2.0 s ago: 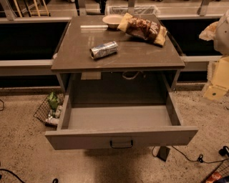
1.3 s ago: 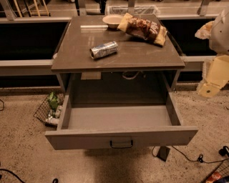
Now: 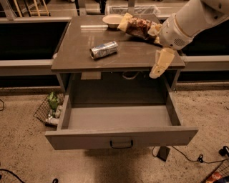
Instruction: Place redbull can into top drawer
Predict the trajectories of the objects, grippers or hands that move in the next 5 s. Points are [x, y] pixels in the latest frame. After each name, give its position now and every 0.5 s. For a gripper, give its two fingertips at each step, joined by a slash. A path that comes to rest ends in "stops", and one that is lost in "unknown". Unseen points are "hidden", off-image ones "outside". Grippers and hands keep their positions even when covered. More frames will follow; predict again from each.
robot gripper: [152, 76]/[148, 33] [147, 73]/[143, 32] [140, 69]/[136, 29] [132, 65]/[129, 26] [124, 60]/[122, 23] [121, 60]/[120, 23] [113, 61]/[114, 25] [105, 61]/[107, 26] [99, 65]/[103, 33] [97, 62]/[101, 40] [96, 60]/[99, 45]

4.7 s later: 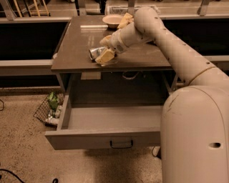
silver redbull can: [103, 52] [102, 54] [101, 53] [101, 46] [100, 46] [99, 49] [100, 55] [102, 69] [103, 80] [105, 86] [109, 91]
robot gripper: [97, 61]/[100, 43] [96, 60]/[98, 46] [95, 57]/[97, 45] [95, 51]/[97, 39] [94, 50]/[96, 38] [93, 53]/[95, 41] [93, 59]/[95, 47] [93, 74]/[97, 61] [94, 84]/[99, 71] [96, 89]/[101, 77] [101, 95]/[106, 84]

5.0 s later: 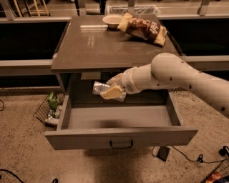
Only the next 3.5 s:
silver redbull can: [109, 91] [119, 97] [128, 103] [135, 108] [137, 110] [136, 111] [138, 108] [139, 106]
robot gripper: [101, 95]/[106, 84] [111, 100]/[116, 90] [121, 106]/[125, 96] [128, 110]/[133, 101] [130, 112]/[133, 103] [130, 113]/[133, 105] [129, 113]/[136, 101] [129, 113]/[138, 98]

